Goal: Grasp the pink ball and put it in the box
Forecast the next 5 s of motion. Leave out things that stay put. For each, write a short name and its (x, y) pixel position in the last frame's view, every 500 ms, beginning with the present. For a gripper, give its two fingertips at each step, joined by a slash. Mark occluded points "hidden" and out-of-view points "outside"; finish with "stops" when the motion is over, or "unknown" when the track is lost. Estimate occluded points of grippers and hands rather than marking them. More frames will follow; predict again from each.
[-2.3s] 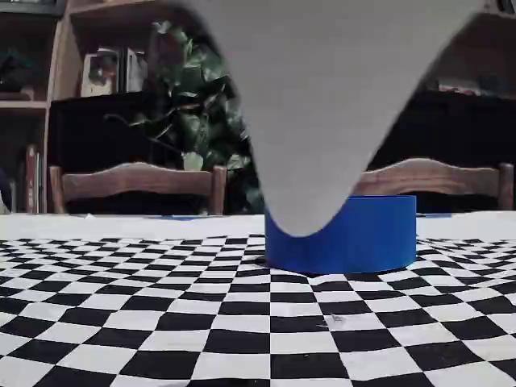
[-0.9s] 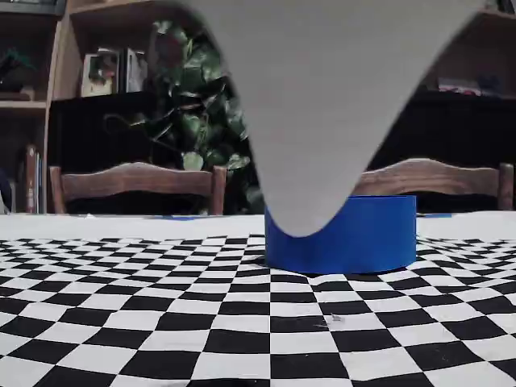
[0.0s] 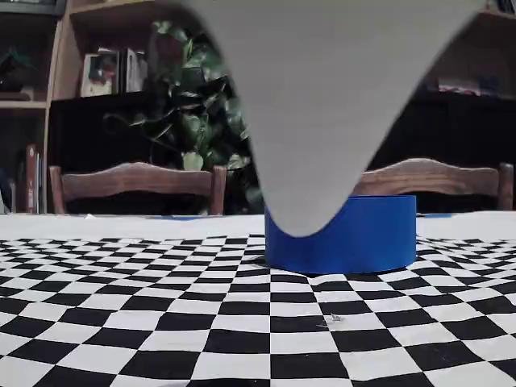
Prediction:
robot gripper: (295, 229)/(300, 235) (295, 229)/(300, 235) (295, 229)/(300, 235) (295, 208)/(300, 213) (295, 172)/(299, 178) (294, 137)/(299, 143) outside outside outside outside outside

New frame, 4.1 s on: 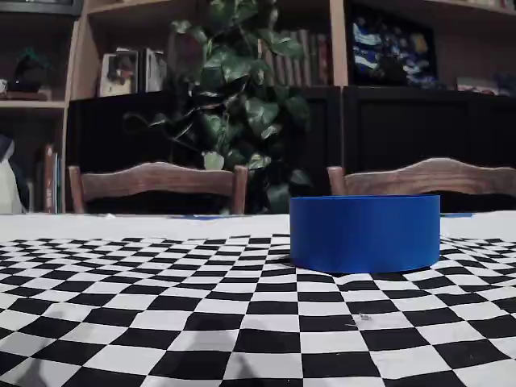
pink faceted ball: hidden hidden hidden (161, 236) (229, 235) (244, 235) (249, 235) (266, 234) (280, 234) (278, 234) (271, 234)
robot gripper: outside outside outside outside outside outside outside outside (160, 28)/(312, 25) (168, 58)/(310, 57) (174, 75)/(308, 74)

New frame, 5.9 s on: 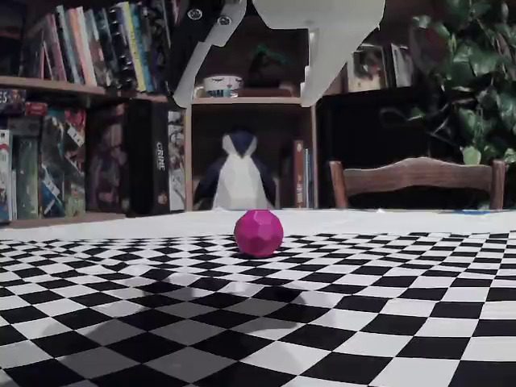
pink faceted ball: (259, 233) (257, 233) (255, 233) (255, 233) (256, 232) (256, 232) (253, 232) (250, 232) stops
robot gripper: (184, 106)/(306, 105) (189, 126)/(304, 125) (195, 146)/(302, 145) (199, 165)/(301, 164) (203, 182)/(300, 182) (206, 197)/(299, 197) (207, 200)/(298, 200) (209, 203)/(298, 203) (210, 206)/(298, 207) (211, 211)/(297, 211) (213, 214)/(297, 214)

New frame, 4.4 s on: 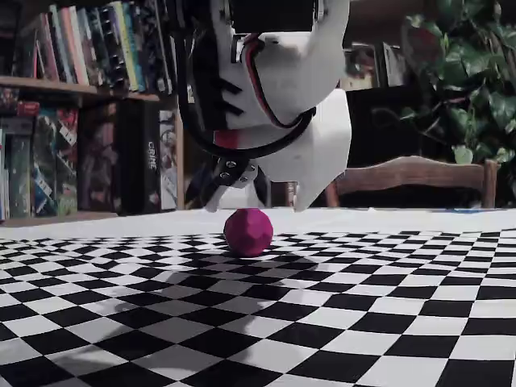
pink faceted ball: (248, 232) (249, 232) (249, 232) (249, 232) (249, 232) (249, 232) (250, 232) (250, 232) (253, 232) (256, 232) (260, 232)
robot gripper: (211, 210)/(298, 210) (212, 214)/(297, 214) (213, 217)/(297, 217) (214, 220)/(297, 220) (215, 224)/(296, 224) (215, 227)/(296, 227) (216, 237)/(296, 237) (217, 246)/(297, 247) (217, 241)/(296, 242) (220, 237)/(296, 237) (227, 240)/(296, 240)

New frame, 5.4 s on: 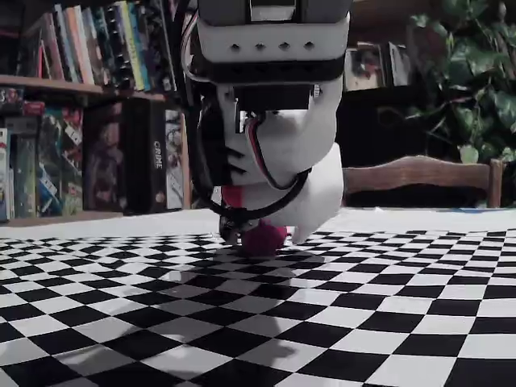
pink faceted ball: (263, 232) (266, 218) (268, 204) (271, 189) (271, 138) (270, 86) (270, 35) (270, 24) (269, 13) (269, 10) (269, 18)
robot gripper: (232, 243)/(296, 243) (236, 228)/(297, 228) (240, 214)/(297, 214) (244, 200)/(298, 200) (240, 153)/(299, 152) (237, 106)/(300, 104) (234, 59)/(302, 56) (233, 48)/(301, 45) (233, 36)/(301, 34) (233, 33)/(301, 31) (233, 42)/(301, 40)

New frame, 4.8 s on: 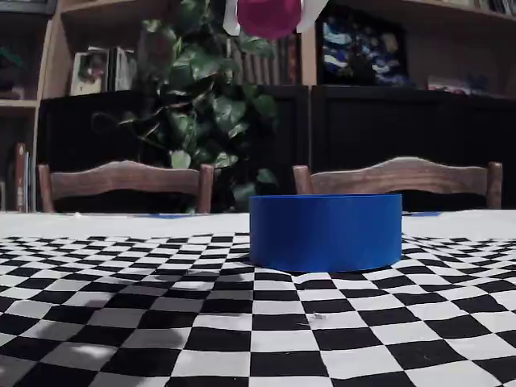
pink faceted ball: (269, 9) (269, 32) (269, 56) (269, 76) (270, 95) (270, 114) (270, 127) (270, 135) (270, 143) (272, 169) (274, 199)
robot gripper: (233, 33)/(301, 31) (233, 56)/(301, 54) (233, 79)/(302, 77) (235, 98)/(301, 96) (237, 115)/(300, 113) (239, 132)/(299, 130) (240, 143)/(298, 141) (240, 150)/(298, 148) (241, 156)/(298, 154) (226, 155)/(297, 155) (208, 152)/(296, 153)

